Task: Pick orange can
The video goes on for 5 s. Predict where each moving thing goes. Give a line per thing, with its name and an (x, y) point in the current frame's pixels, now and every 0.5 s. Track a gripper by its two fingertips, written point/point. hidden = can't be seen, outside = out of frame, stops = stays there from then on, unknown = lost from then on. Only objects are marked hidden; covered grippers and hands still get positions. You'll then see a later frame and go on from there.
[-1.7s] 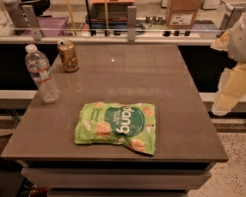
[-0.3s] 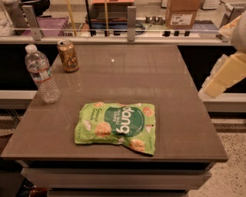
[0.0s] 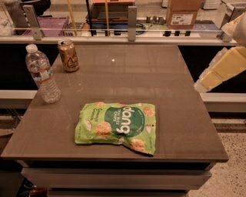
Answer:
robot gripper: (198, 88)/(222, 28) (189, 73)/(220, 21) (180, 66)/(215, 17) (170, 64)/(208, 16) (161, 63)/(201, 15) (138, 61)/(178, 17) (125, 59)/(162, 18) (114, 58)/(149, 19) (103, 59)/(139, 22) (92, 60)/(128, 24) (82, 59)/(119, 26)

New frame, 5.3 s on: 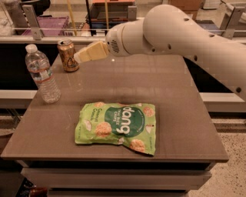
robot gripper: (76, 58)/(113, 28) (71, 61)/(107, 30) (66, 63)/(102, 32) (60, 65)/(96, 35) (55, 67)/(90, 39) (51, 65)/(86, 36) (46, 63)/(83, 34) (53, 56)/(73, 41) (54, 53)/(66, 45) stops

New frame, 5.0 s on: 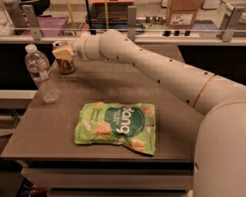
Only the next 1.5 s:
orange can: (64, 57) (61, 52) (60, 42) (59, 36)
robot gripper: (53, 53)/(65, 45) (50, 48)/(62, 39) (48, 38)/(60, 29) (47, 31)/(59, 22)

